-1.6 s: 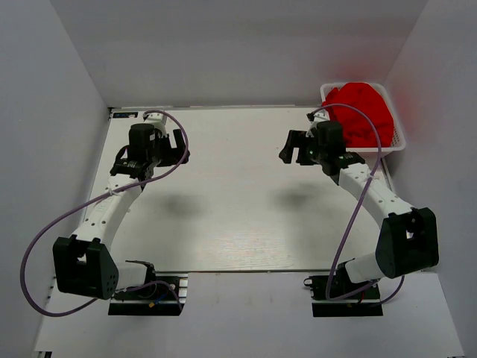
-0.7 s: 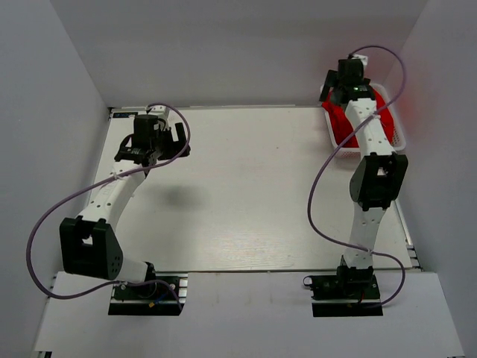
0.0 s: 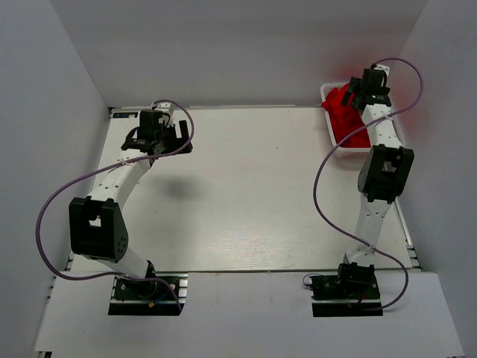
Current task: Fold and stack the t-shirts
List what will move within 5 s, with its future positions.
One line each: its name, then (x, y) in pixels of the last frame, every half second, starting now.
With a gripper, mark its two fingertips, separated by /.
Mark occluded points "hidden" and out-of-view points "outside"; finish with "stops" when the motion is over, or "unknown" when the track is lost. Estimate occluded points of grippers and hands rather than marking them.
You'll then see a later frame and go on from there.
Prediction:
red t-shirt: (360, 114) (360, 110) (360, 106) (363, 88) (365, 50) (308, 85) (244, 151) (250, 175) stops
robot's left gripper: (169, 149)/(191, 146) (169, 149)/(192, 147) (170, 149)/(192, 147) (171, 147)/(193, 145) (171, 142)/(193, 140) (165, 140)/(188, 137) (159, 147)/(183, 143) (158, 149)/(181, 143) (172, 154)/(194, 150) (196, 159)/(214, 157) (213, 169)/(213, 169)
robot's right gripper: (349, 102)/(370, 109) (355, 110)/(364, 114) (365, 103)/(365, 103) (390, 55)/(390, 55) outside (307, 12)/(307, 12) (245, 110)/(248, 109) (245, 116)/(262, 109) (268, 136)/(290, 133) (277, 170)/(299, 170) (280, 177)/(302, 178)

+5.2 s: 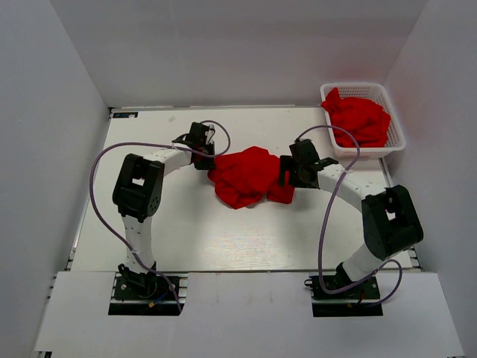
red t-shirt: (250, 176) (250, 177) (251, 171) (256, 134) (261, 98) (263, 82) (254, 112) (230, 148) (236, 150) stops
robot's left gripper: (213, 169)/(213, 169) (212, 171)/(212, 171) (211, 171)/(211, 171) (206, 141)/(206, 141) (182, 45)/(182, 45) (152, 15)/(152, 15) (119, 33)/(119, 33) (172, 85)/(172, 85) (189, 115)/(189, 115) (186, 100)/(205, 101) (188, 113)/(208, 114)
robot's right gripper: (282, 183)/(303, 184) (281, 187)/(300, 187) (285, 188)/(288, 188) (299, 160)/(299, 160) (350, 49)/(350, 49) (397, 19)/(397, 19) (402, 68)/(402, 68) (319, 111)/(319, 111) (293, 110)/(293, 110) (280, 102)/(299, 101) (275, 112)/(295, 109)

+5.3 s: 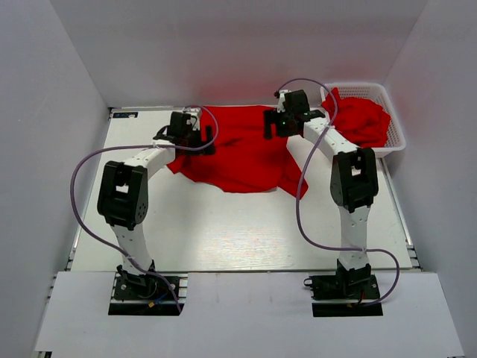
red t-shirt: (236, 148) (239, 151) (242, 155) (231, 157) stops
robot's left gripper: (195, 151)/(215, 151) (197, 161)/(216, 159) (191, 143)/(211, 140) (190, 133)/(210, 133) (208, 149)/(230, 155) (241, 211)/(257, 227) (237, 225)/(252, 241) (237, 226)/(249, 237) (241, 227)/(241, 227) (230, 223)/(230, 223) (230, 224)/(230, 224)
robot's right gripper: (265, 136)/(284, 133) (263, 154)/(281, 152) (255, 180)/(272, 176) (241, 174)/(258, 167) (280, 159)/(302, 161) (295, 158)/(316, 165) (295, 159)/(317, 165) (296, 162)/(317, 167) (298, 163)/(319, 168) (292, 174)/(313, 175) (288, 174)/(308, 174)

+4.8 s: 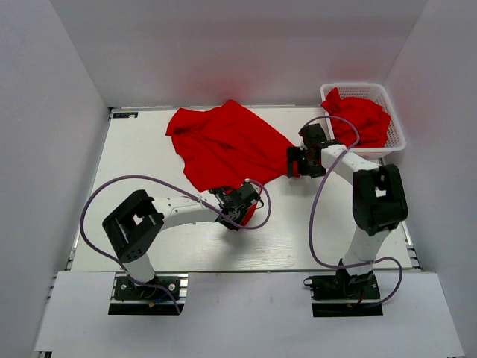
red t-shirt: (231, 157) (231, 157) (231, 157) (230, 149) (250, 133) (258, 108) (257, 111) (242, 111) (240, 69) (234, 84) (238, 149)
robot's left gripper: (230, 224)/(230, 224) (230, 225)/(230, 225) (229, 224)/(229, 224) (226, 192)/(226, 192) (194, 118)/(194, 118) (142, 37)/(142, 37) (117, 13)/(117, 13) (148, 3)/(148, 3) outside (142, 74)/(142, 74) (168, 187)/(168, 187)
robot's right gripper: (290, 176)/(311, 176) (287, 172)/(307, 172) (293, 173)/(293, 173) (296, 153)/(296, 153) (329, 87)/(329, 87) (367, 55)/(367, 55) (397, 39)/(397, 39) (338, 52)/(338, 52) (321, 15)/(321, 15) (307, 77)/(307, 77) (293, 171)/(293, 171)

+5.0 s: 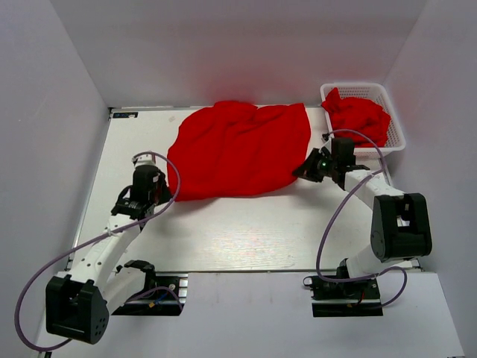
red t-shirt: (238, 152) (241, 162) (241, 165) (241, 167) (241, 159) (241, 155) stops
robot's left gripper: (168, 190)/(168, 190) (174, 222)/(174, 222) (155, 184)/(179, 175) (181, 168)/(202, 164) (180, 156)/(200, 153) (175, 155)/(196, 153) (184, 177)/(204, 177) (191, 192)/(211, 192) (192, 195)/(211, 195) (204, 198)/(219, 199) (206, 201)/(221, 203)
robot's right gripper: (293, 173)/(293, 173) (306, 206)/(318, 215) (309, 185)/(331, 194) (293, 183)/(314, 188) (294, 172)/(314, 177) (295, 163)/(315, 167) (302, 173)/(324, 178) (302, 177)/(324, 181) (303, 177)/(325, 181) stops

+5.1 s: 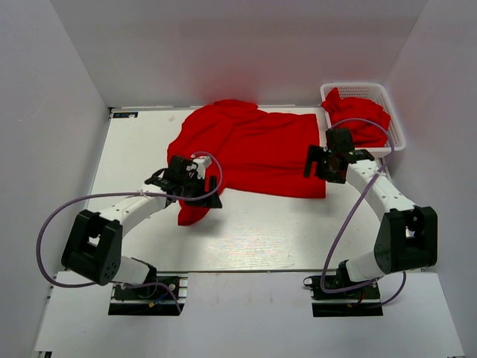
robot's left gripper: (205, 203)/(221, 205) (187, 191)/(204, 190) (190, 199)/(203, 198) (197, 200)/(197, 200) (206, 200)/(206, 200) (223, 222)/(226, 224) (193, 204)/(217, 205) (169, 226)/(192, 217) (173, 224)/(190, 217) (189, 222)/(189, 222) (186, 223)/(186, 223)
robot's right gripper: (306, 175)/(328, 180) (307, 175)/(329, 179) (307, 176)/(330, 181) (307, 177)/(330, 181) (307, 177)/(330, 181) (307, 183)/(330, 187) (309, 181)/(331, 187) (314, 182)/(335, 191) (315, 182)/(336, 192) (316, 183)/(337, 192) (313, 186)/(333, 196)

